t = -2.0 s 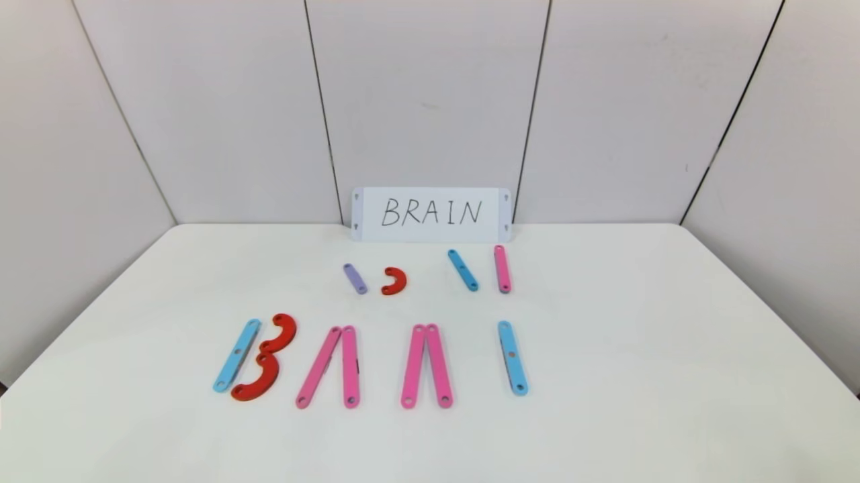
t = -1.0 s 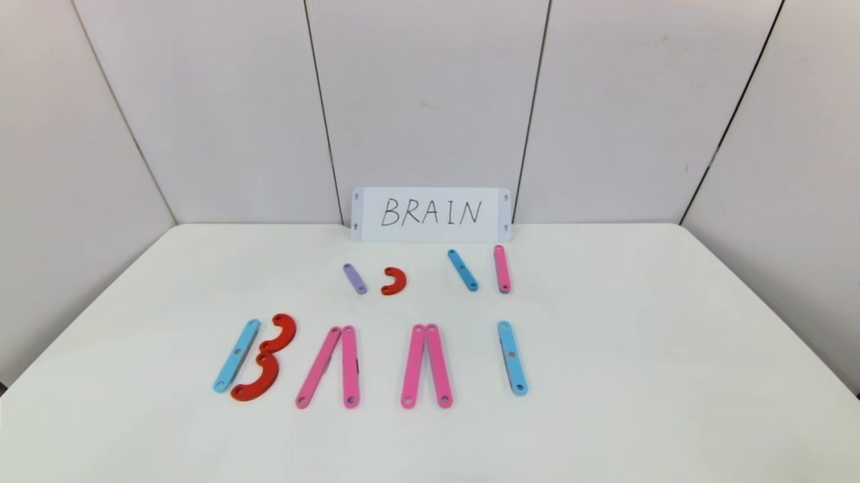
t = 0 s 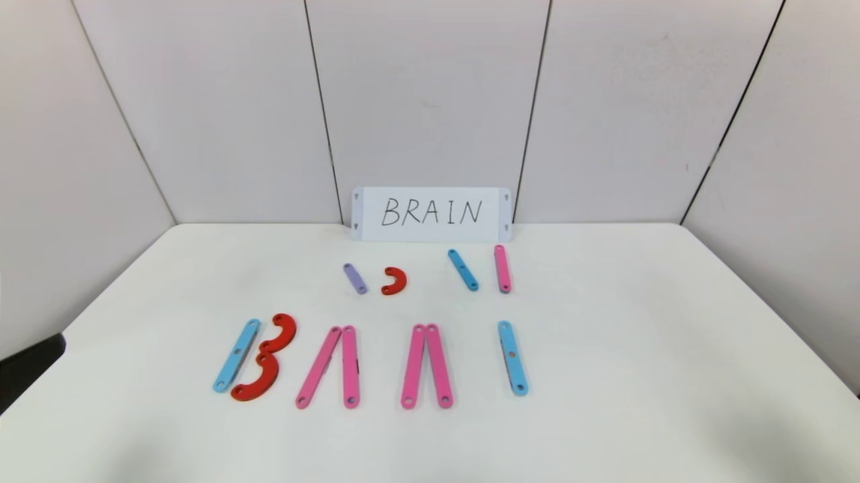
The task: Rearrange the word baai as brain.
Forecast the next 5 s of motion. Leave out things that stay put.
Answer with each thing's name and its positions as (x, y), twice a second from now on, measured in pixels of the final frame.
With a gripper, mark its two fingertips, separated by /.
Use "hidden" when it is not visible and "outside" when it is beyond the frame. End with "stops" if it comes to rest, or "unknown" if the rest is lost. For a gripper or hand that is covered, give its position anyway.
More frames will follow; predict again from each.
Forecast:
pink stick: (349, 366) (349, 366) (349, 366) (349, 366) (349, 366) (349, 366) (349, 366) (350, 366) (352, 366) (350, 355) (346, 336)
robot's left gripper: outside/(65, 337) (111, 278)/(190, 284) (207, 311)/(268, 328) (251, 339)/(307, 365) (275, 353)/(328, 382) (306, 344)/(368, 359) (323, 355)/(387, 360) (331, 361)/(396, 366) (333, 360)/(396, 367) (349, 362)/(375, 365) (354, 361)/(364, 363)
robot's right gripper: outside (713, 219)/(781, 214) (640, 238)/(694, 232) (621, 250)/(672, 243) (614, 257)/(665, 250) (616, 257)/(667, 250) stops

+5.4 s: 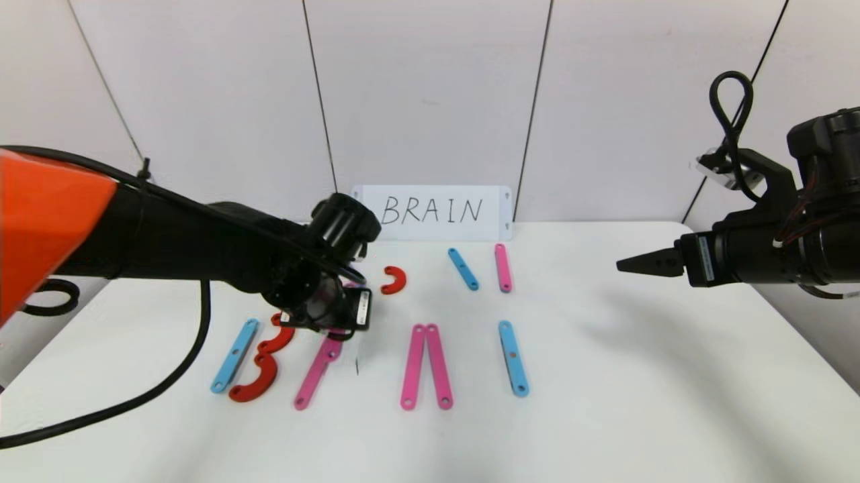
pink stick: (343, 321) (309, 266) (303, 265) (307, 272) (308, 276) stops
robot's left gripper: (333, 315)/(343, 315) (300, 263)/(309, 263) (294, 265)/(302, 264) (301, 272)/(309, 272) (299, 277)/(309, 276) (284, 276)/(325, 273) (277, 277)/(332, 274) (286, 309)/(346, 315) (282, 338)/(344, 349) (289, 340)/(349, 350) (289, 347)/(349, 358)

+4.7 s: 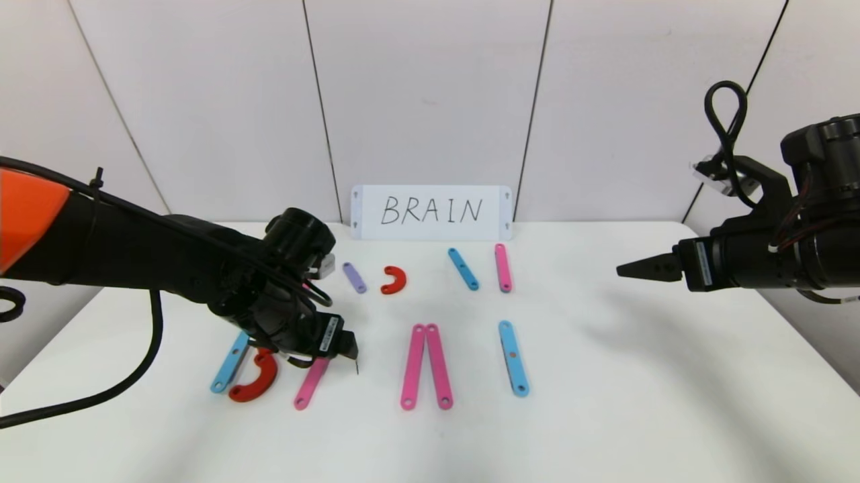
pink stick: (317, 368) (317, 368) (317, 368) (317, 368) (318, 365) (323, 348) (349, 302) (390, 273) (423, 269) (434, 277) (438, 282)
robot's left gripper: (289, 343)/(349, 354) (289, 349)/(349, 360) (290, 352)/(349, 363) (307, 357)/(333, 362) (316, 360)/(324, 361) (320, 338)/(328, 339) (344, 293)/(352, 295) (390, 259)/(398, 260) (421, 261)/(429, 262) (431, 270)/(438, 270) (435, 273)/(442, 272)

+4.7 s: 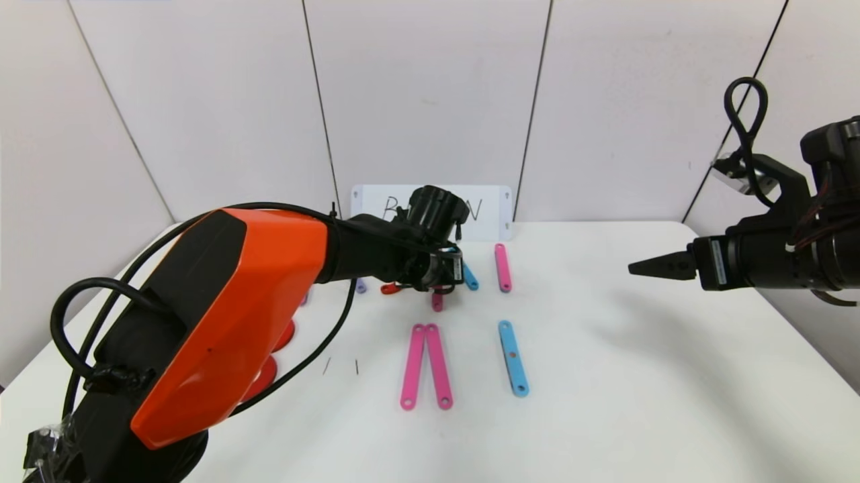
robot's left gripper: (433, 273)/(440, 272) (434, 274)/(441, 273) (423, 277)/(455, 273) (415, 277)/(465, 270) (406, 266)/(458, 259) (347, 254)/(399, 246) (290, 260)/(344, 251) (264, 270)/(319, 264) (263, 276)/(317, 275) (270, 278)/(322, 277) (281, 279)/(319, 278)

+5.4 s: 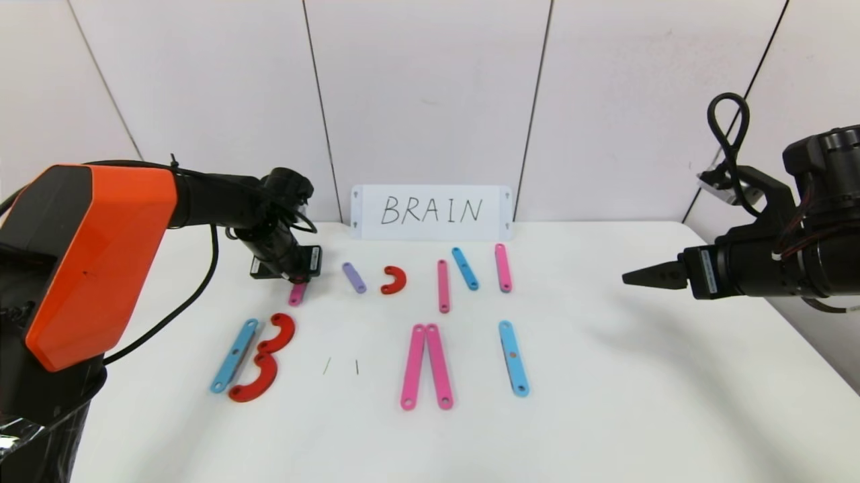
pink stick: (301, 279) (302, 276) (308, 283) (306, 317) (311, 342) (316, 352) (319, 356) stops
robot's left gripper: (296, 279)/(305, 279) (296, 277)/(304, 276) (300, 282)/(309, 282) (301, 314)/(310, 314) (306, 341)/(316, 341) (312, 351)/(321, 351) (315, 354)/(324, 354) (316, 355)/(326, 355) (305, 355)/(336, 355) (292, 351)/(355, 352) (305, 323)/(367, 322)

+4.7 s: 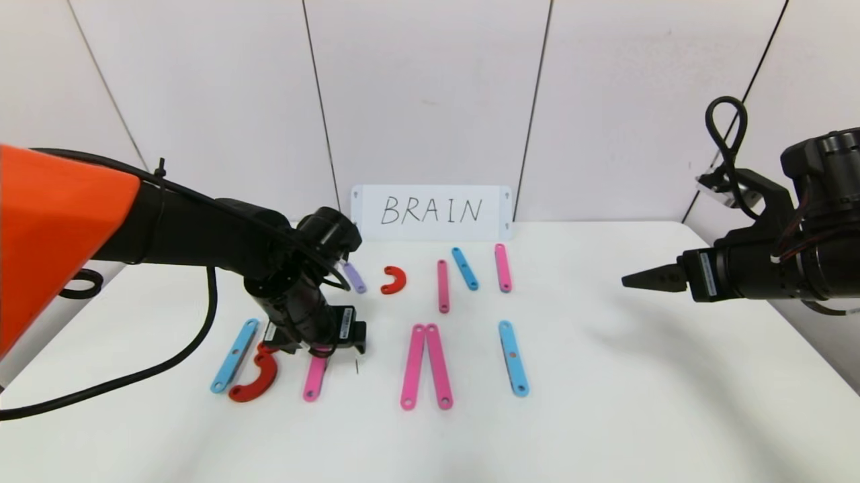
robot's left gripper: (294, 347)/(357, 348) (308, 317)/(369, 315) (306, 326)/(367, 324) (312, 331)/(371, 328) (318, 332)/(377, 327) (319, 313)/(378, 309) (344, 279)/(399, 279) (363, 275)/(415, 279) (369, 276)/(418, 279) (376, 277)/(414, 279) (391, 279)/(398, 279)

